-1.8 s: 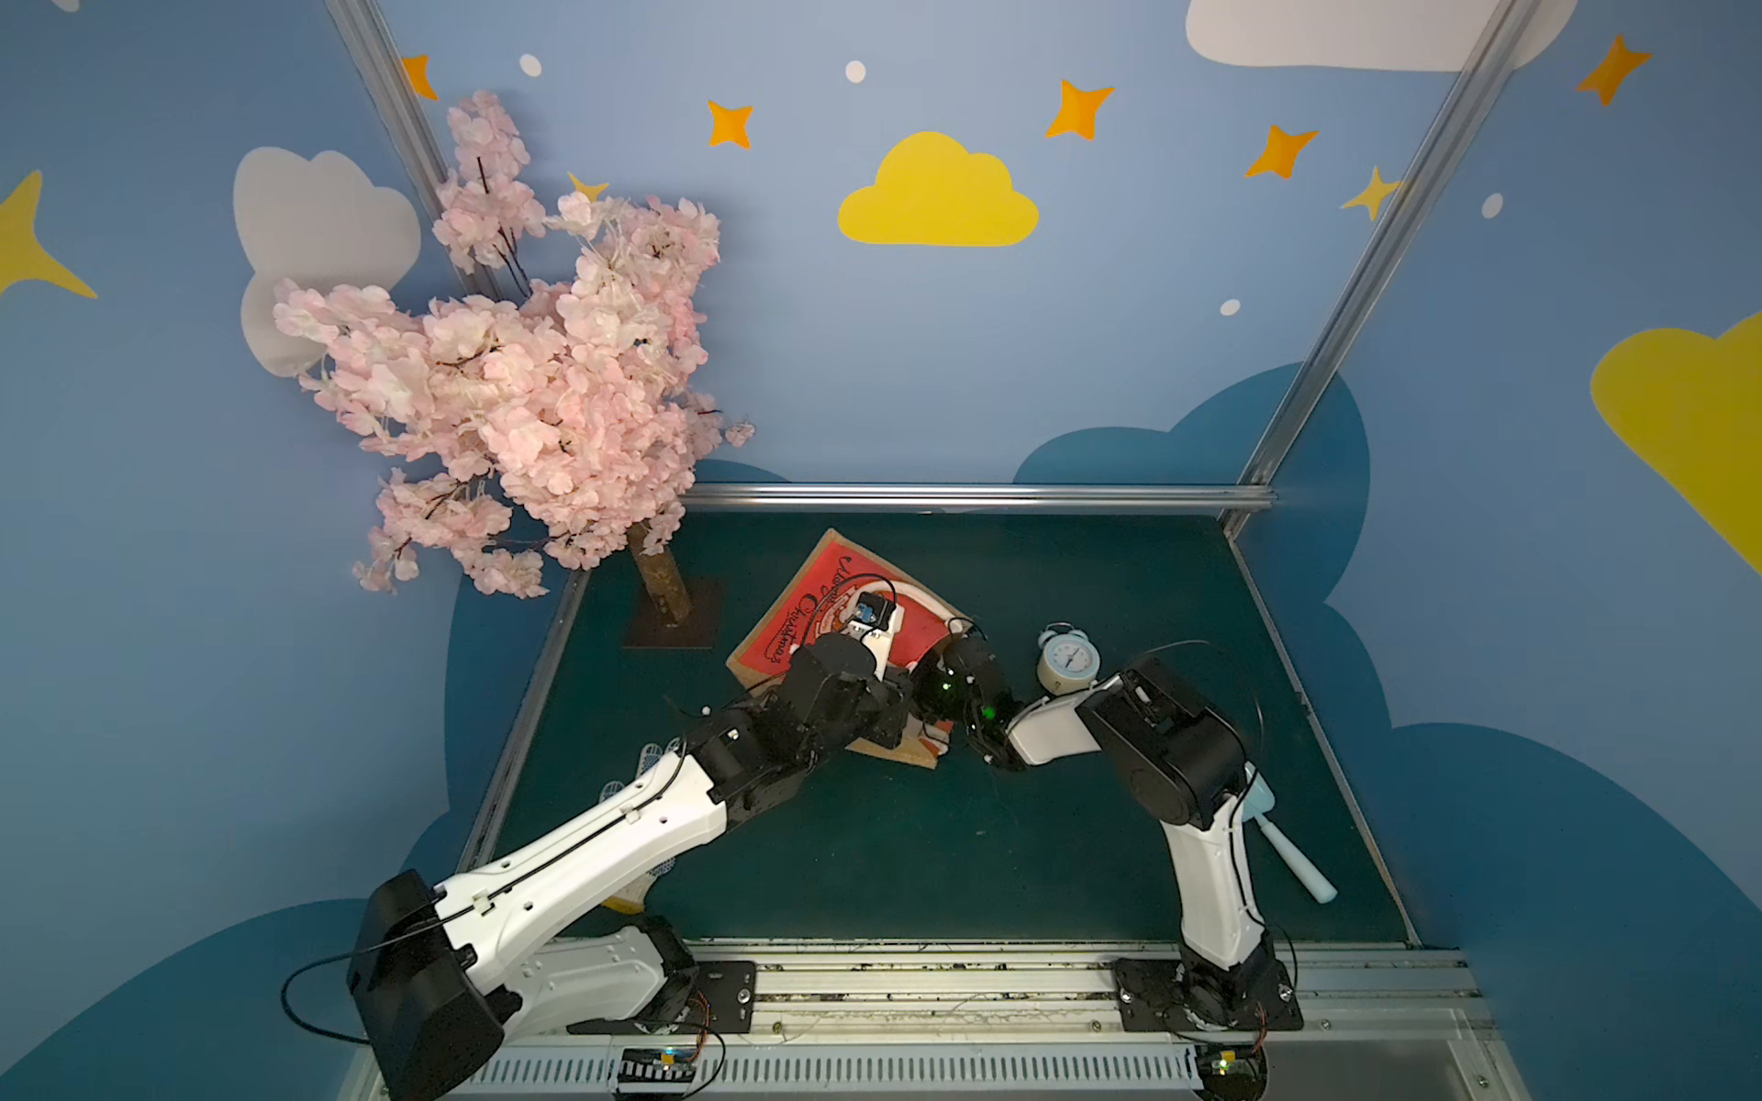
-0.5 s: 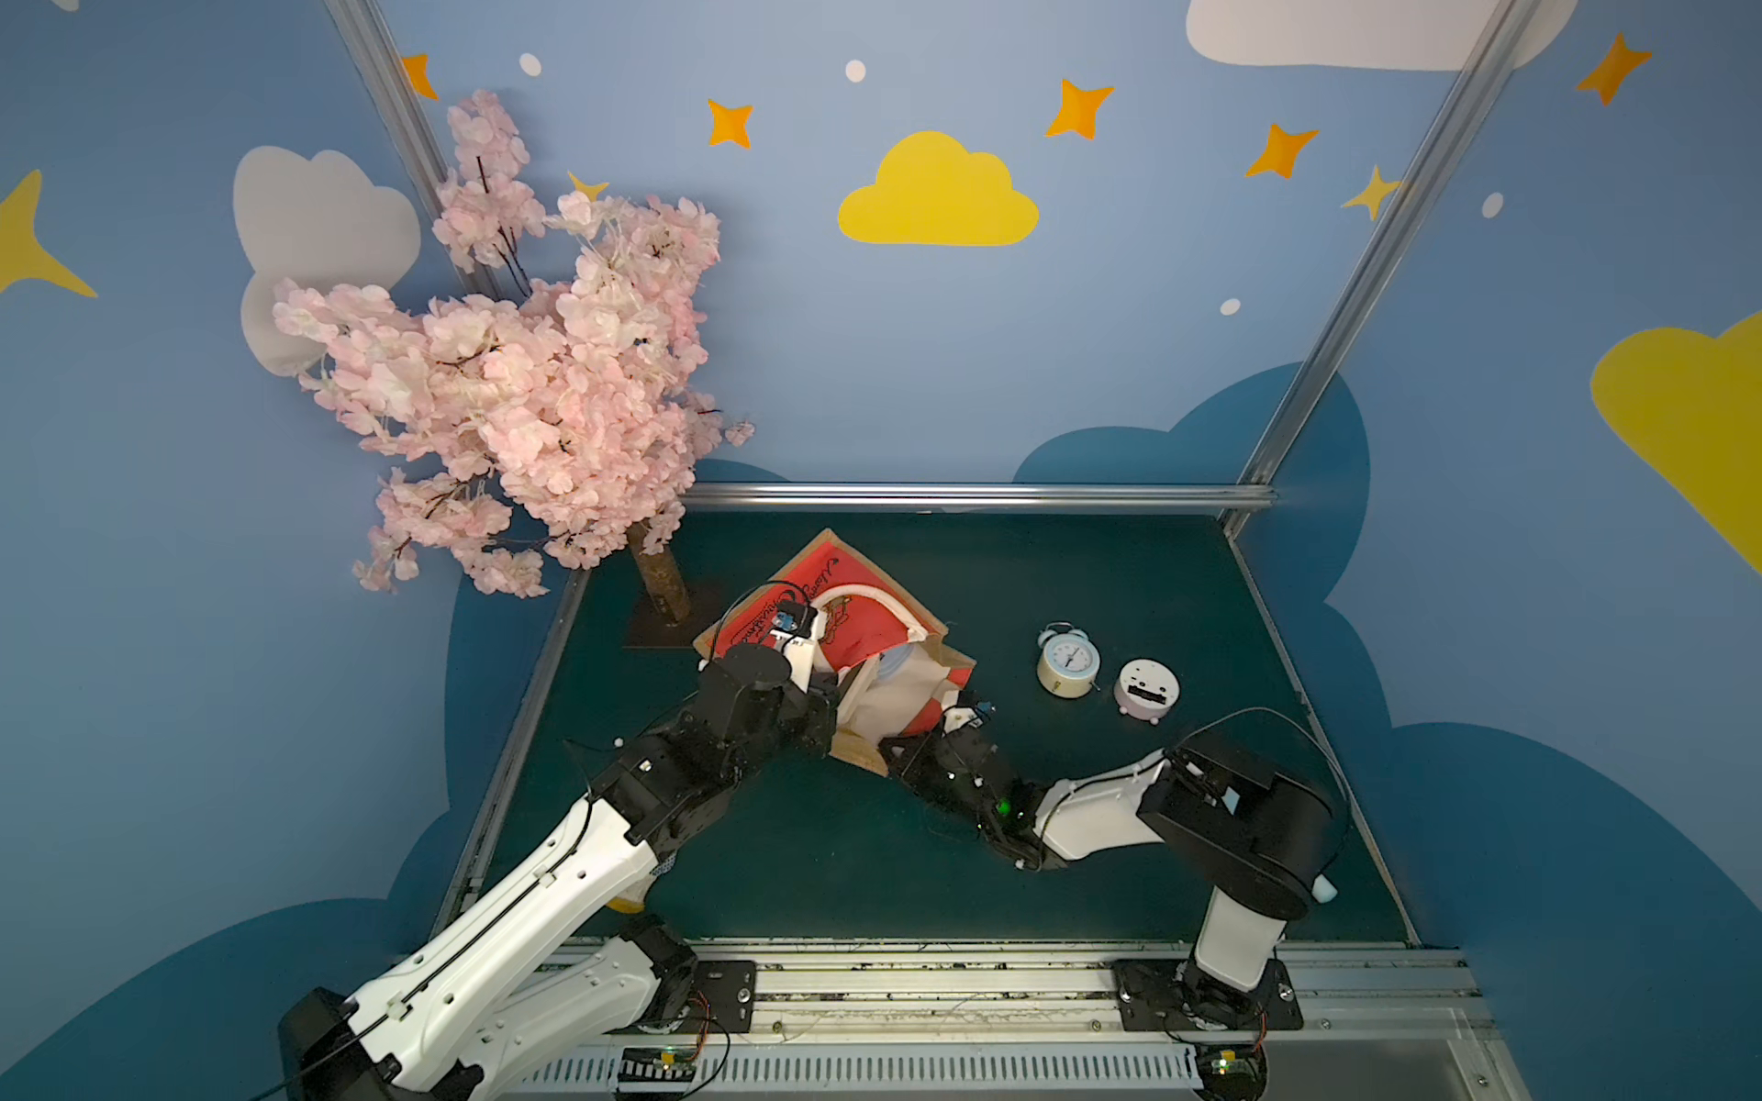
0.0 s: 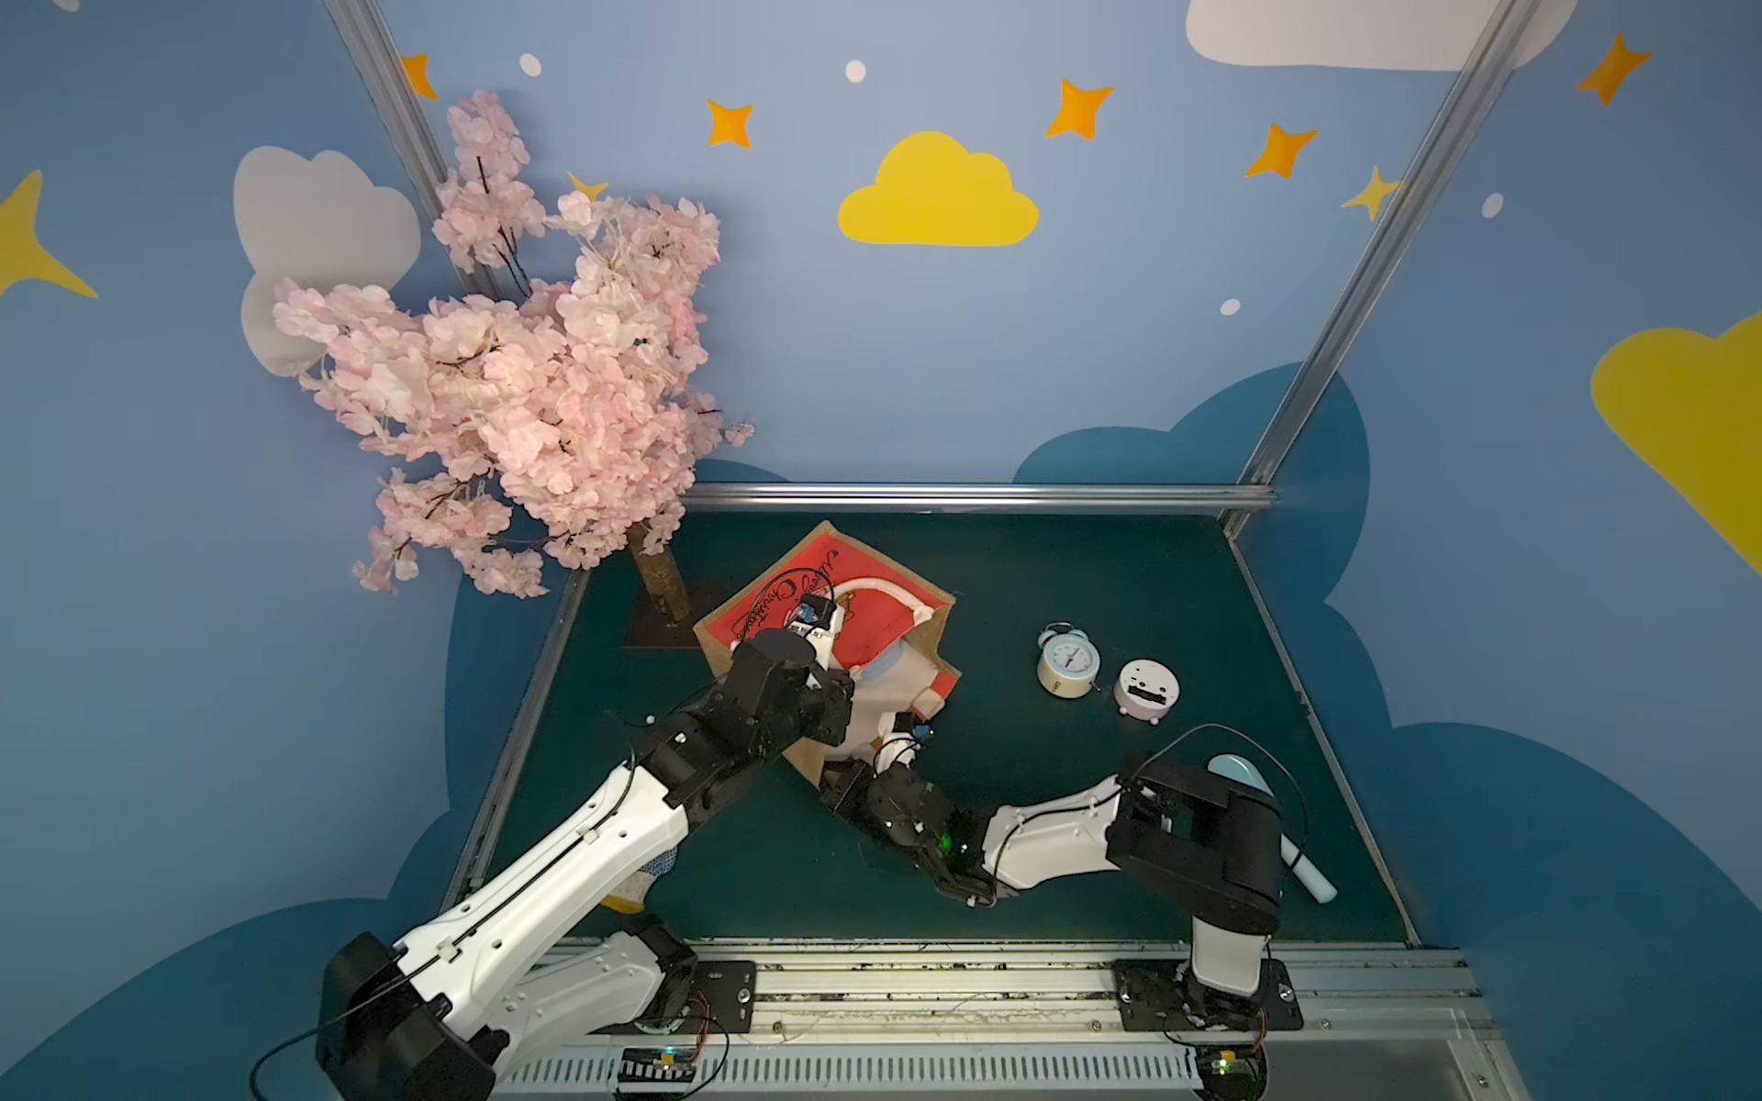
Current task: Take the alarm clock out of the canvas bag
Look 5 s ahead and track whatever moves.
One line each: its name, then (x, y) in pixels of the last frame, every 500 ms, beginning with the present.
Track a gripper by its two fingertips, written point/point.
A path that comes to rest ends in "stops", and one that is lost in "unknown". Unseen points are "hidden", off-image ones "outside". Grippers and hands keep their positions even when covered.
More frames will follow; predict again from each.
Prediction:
large white rectangular digital clock: hidden hidden hidden hidden hidden hidden hidden hidden hidden (867, 723) (909, 723)
robot's left gripper: (843, 674)/(844, 674) (832, 659)/(867, 671) (830, 701)/(872, 726) (836, 696)/(871, 721) (848, 690)/(849, 691) (856, 688)/(857, 688) (857, 688)/(858, 688) (860, 689)/(861, 689) (850, 689)/(851, 690) stops
robot's right gripper: (814, 766)/(814, 766) (836, 750)/(836, 751) (866, 745)/(867, 746) (907, 727)/(908, 728) (913, 709)/(917, 714) (848, 696)/(860, 711) (832, 691)/(842, 708) (831, 692)/(838, 705) (840, 692)/(847, 705) (869, 708)/(877, 720) (905, 708)/(912, 720)

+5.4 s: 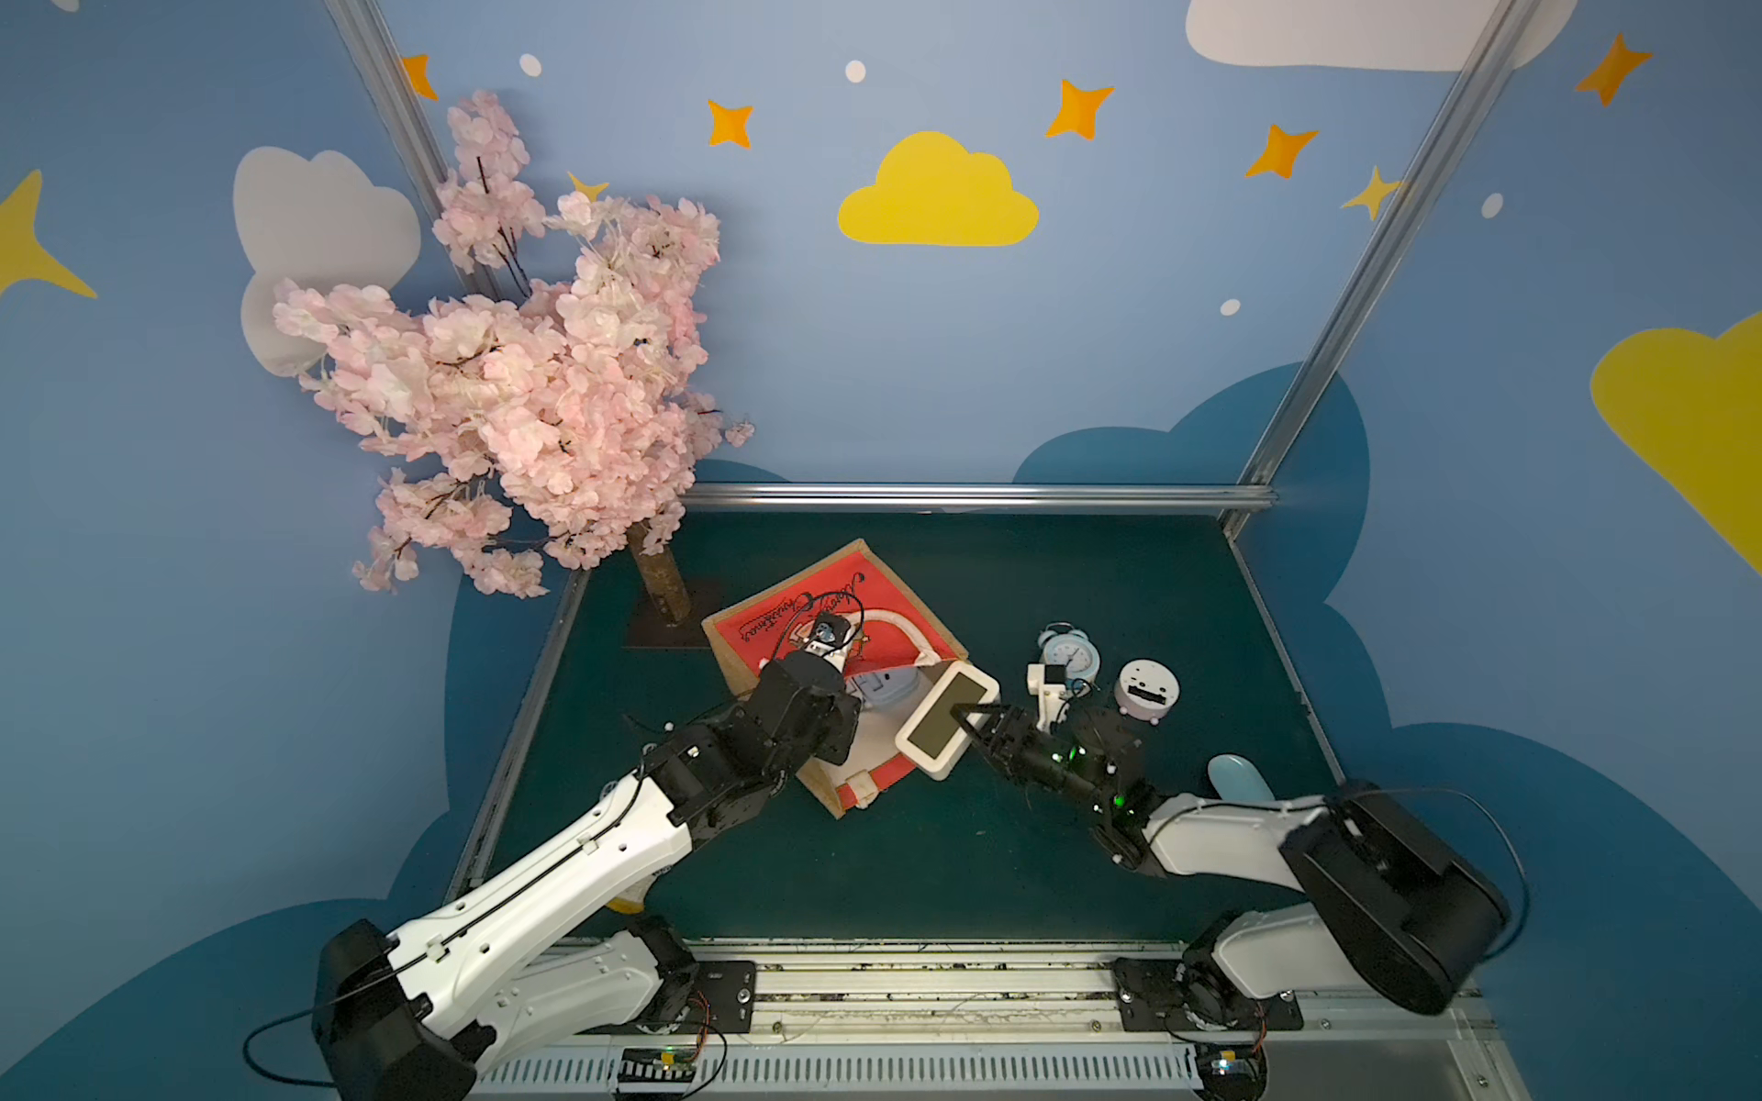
large white rectangular digital clock: (947, 718) (1049, 710) (1088, 754) (1105, 744) (1124, 738) (1119, 732) stops
robot's right gripper: (958, 707)/(964, 719) (1062, 703)/(1069, 719) (1096, 742)/(1102, 764) (1121, 730)/(1126, 753) (1135, 731)/(1137, 756) (1129, 716)/(1129, 740) (1111, 719)/(1112, 760) (1109, 726)/(1111, 771) (1043, 726)/(1056, 762) (969, 716)/(986, 744) (913, 698)/(930, 723)

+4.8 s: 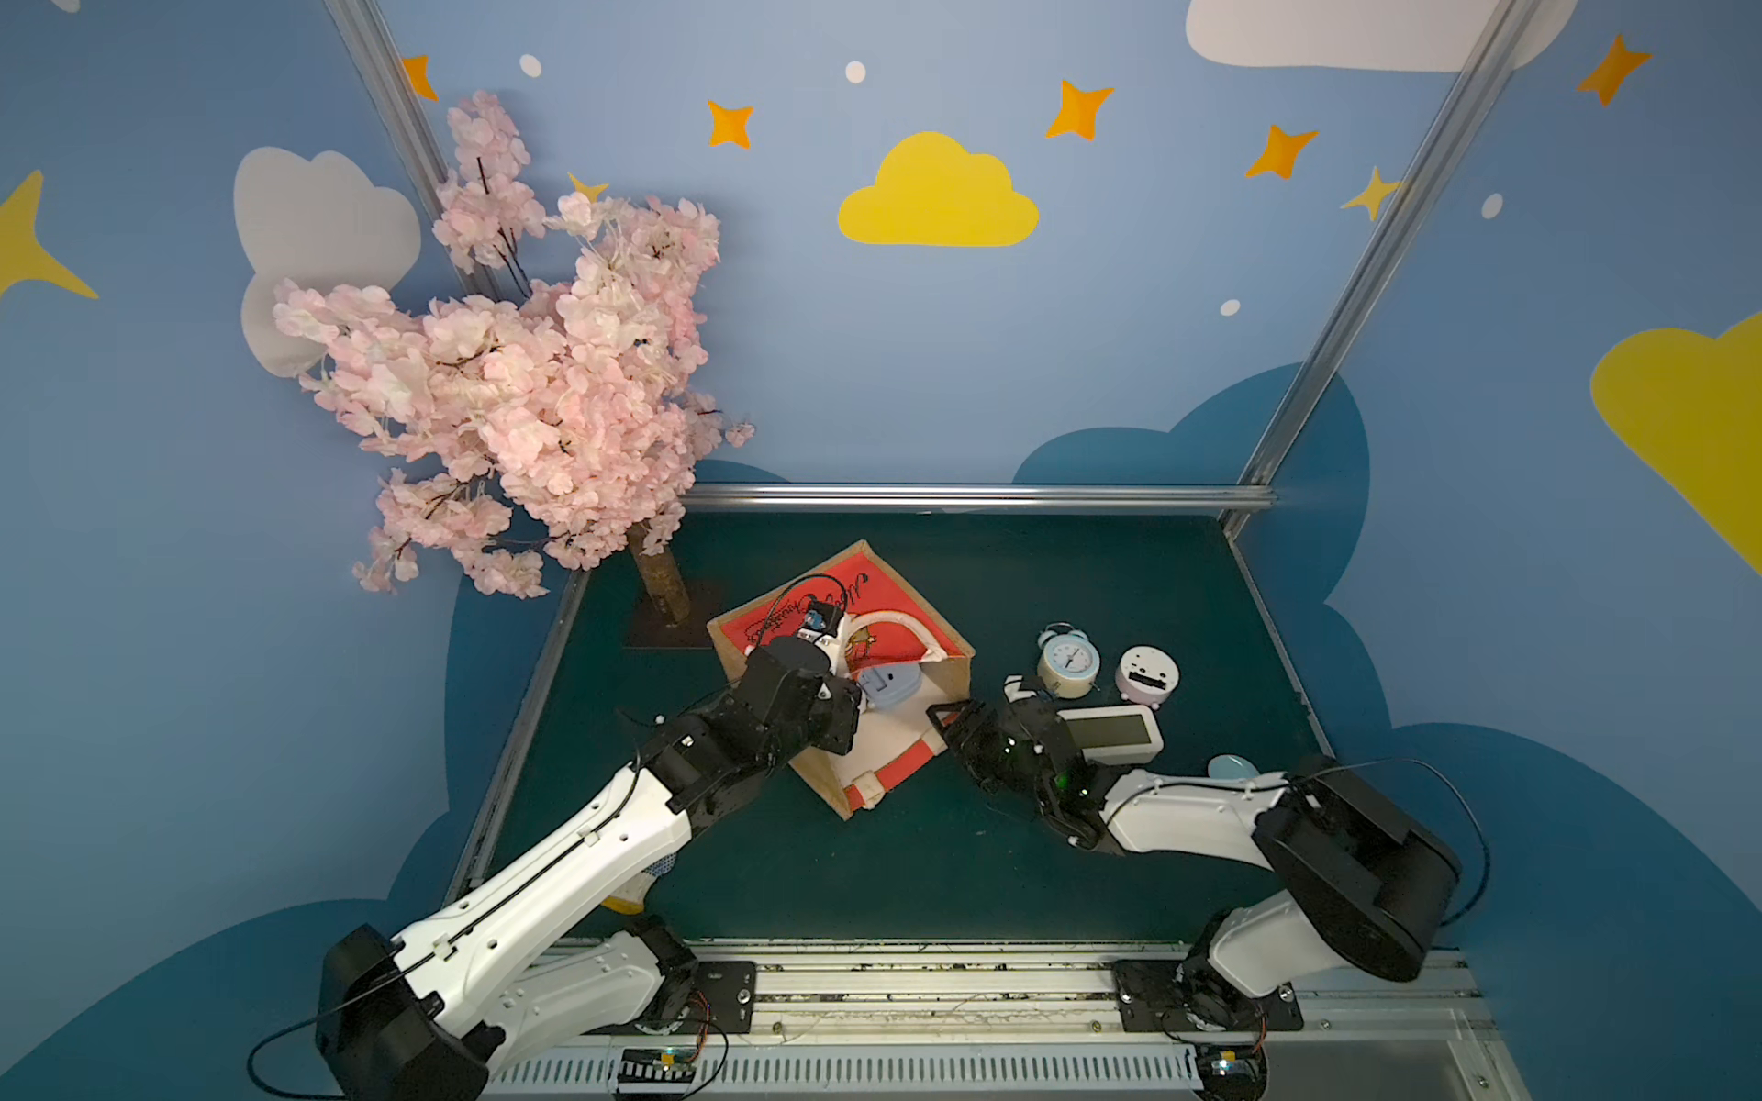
robot's right gripper: (932, 707)/(949, 733) (896, 690)/(912, 715) (894, 671)/(908, 697) (888, 662)/(900, 687) (885, 664)/(896, 686) (881, 668)/(889, 693) (880, 674)/(886, 694) (858, 718)/(866, 739) (845, 707)/(853, 731) (838, 701)/(846, 725) (843, 697)/(848, 716)

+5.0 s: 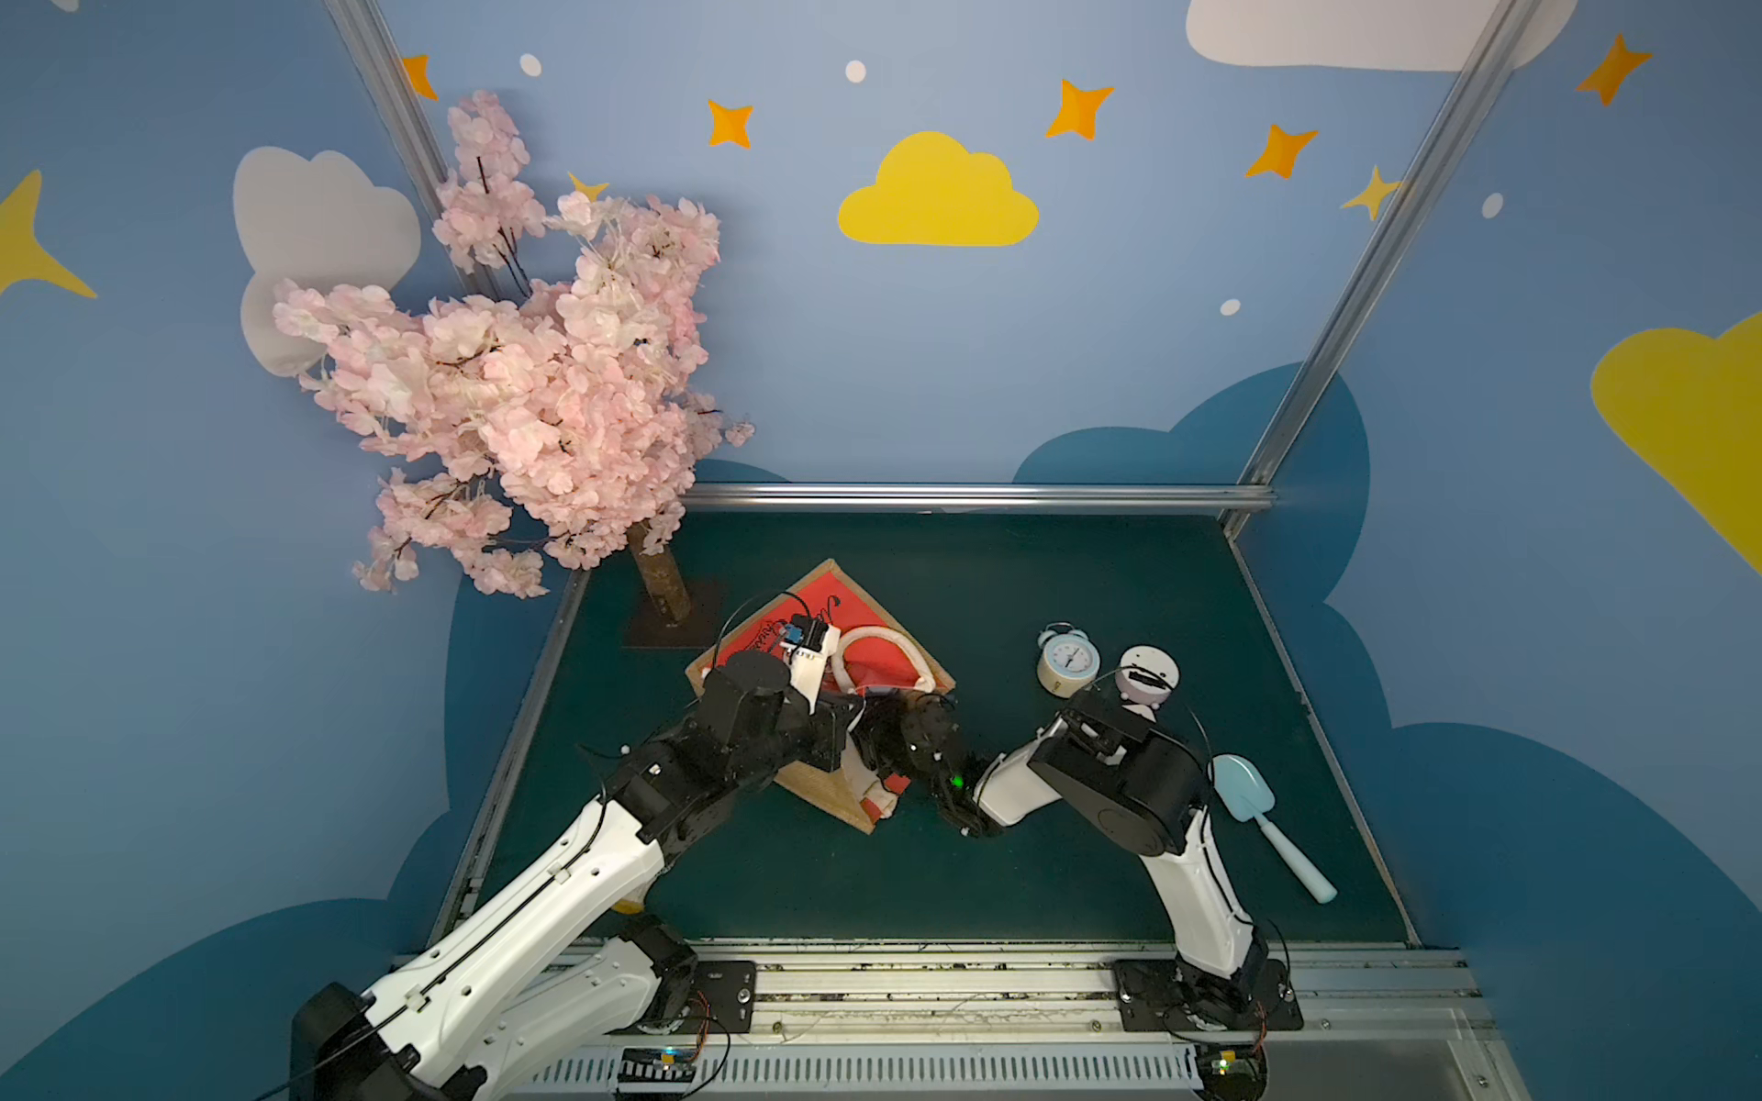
small white alarm clock: hidden hidden hidden (856, 724) (870, 734) (914, 720) (993, 705) (1063, 684) (1123, 630) (1112, 614) (1110, 625)
robot's right gripper: (843, 697)/(848, 716) (842, 693)/(847, 714) (847, 693)/(850, 706) (876, 710)/(881, 723) (895, 723)/(900, 736) (936, 704)/(942, 717) (1018, 690)/(1023, 702) (1092, 675)/(1096, 689) (1147, 623)/(1149, 638) (1137, 604)/(1142, 617) (1133, 608)/(1141, 624)

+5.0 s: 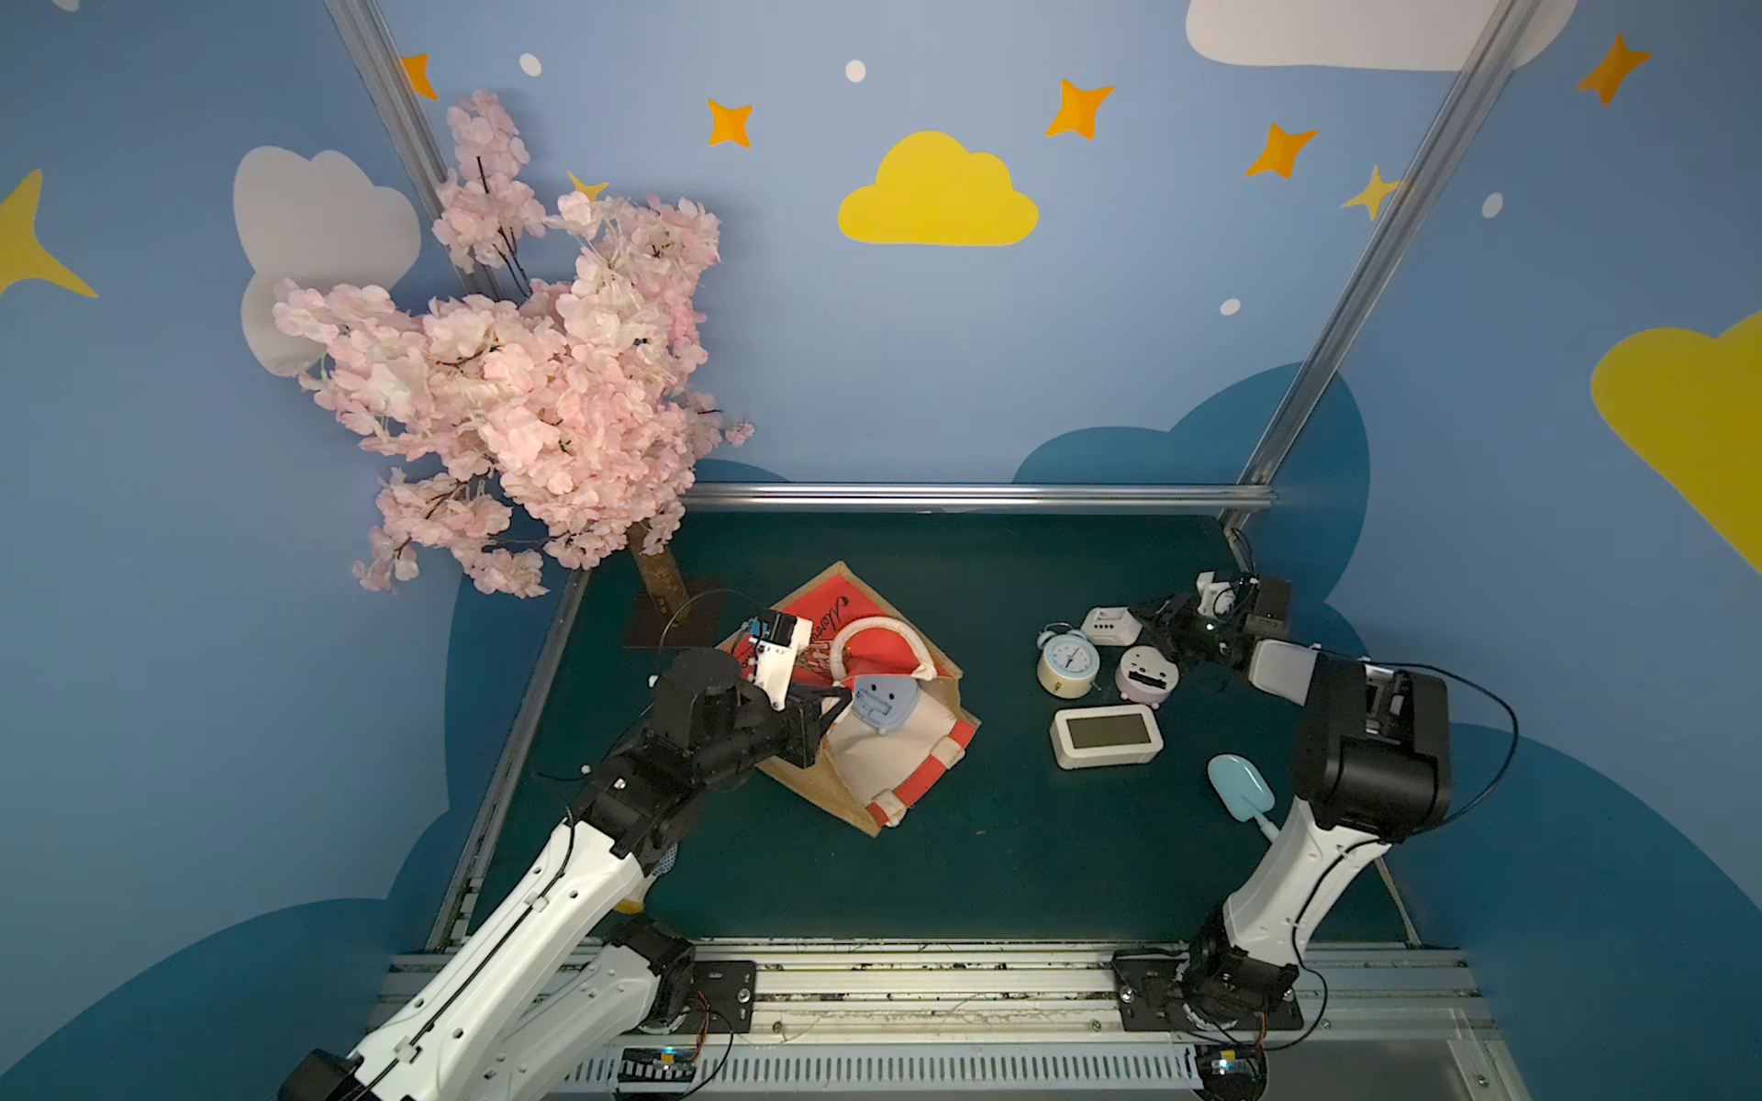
robot's right gripper: (1133, 608)/(1141, 624) (1135, 613)/(1149, 635) (1157, 591)/(1175, 616) (1136, 614)/(1154, 638) (1036, 687)/(1056, 702) (966, 731)/(988, 742) (925, 738)/(951, 750) (919, 715)/(942, 731) (910, 699)/(929, 717) (905, 686)/(920, 708) (904, 688)/(915, 707)

